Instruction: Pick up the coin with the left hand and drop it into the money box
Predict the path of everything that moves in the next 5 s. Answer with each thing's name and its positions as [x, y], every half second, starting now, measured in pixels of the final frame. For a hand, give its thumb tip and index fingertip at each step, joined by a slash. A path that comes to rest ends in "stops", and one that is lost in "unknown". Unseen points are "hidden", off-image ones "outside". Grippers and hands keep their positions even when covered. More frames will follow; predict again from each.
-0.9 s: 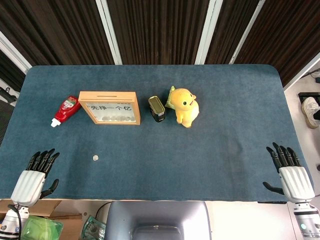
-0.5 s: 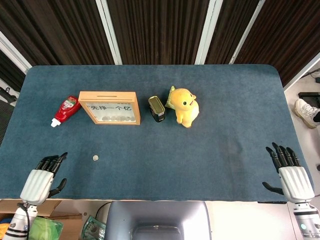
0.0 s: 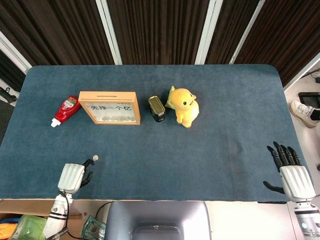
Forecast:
small silver coin: [95, 158] hidden [95, 158] [95, 158] [95, 158] hidden hidden [98, 155] [93, 117] [105, 99] [110, 92]
left robot hand: [91, 172]/[94, 164] [98, 166]/[100, 158] [96, 163]/[98, 157] [96, 161]/[97, 157] [95, 160]/[96, 156] [94, 160]/[95, 156] [94, 160]/[95, 157] [99, 157]/[99, 154] [94, 119]/[94, 116] [106, 101]/[106, 98] [111, 93]/[111, 91]
right robot hand: [263, 182]/[267, 146] [264, 183]/[267, 148] [264, 183]/[267, 148] [264, 183]/[267, 148] [263, 184]/[266, 148] [263, 184]/[266, 148] [262, 184]/[266, 148] [262, 184]/[265, 148] [265, 182]/[269, 146] [269, 180]/[275, 144] [272, 179]/[279, 143]

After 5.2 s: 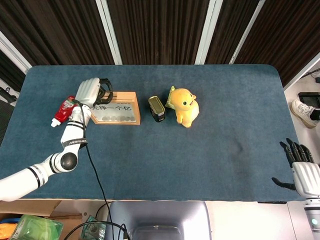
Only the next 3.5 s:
left robot hand: [111, 93]/[111, 91] [110, 94]/[110, 92] [110, 95]/[110, 92] [111, 95]/[111, 93] [112, 96]/[113, 94] [111, 95]/[114, 93] [105, 105]/[110, 94] [82, 149]/[89, 122]

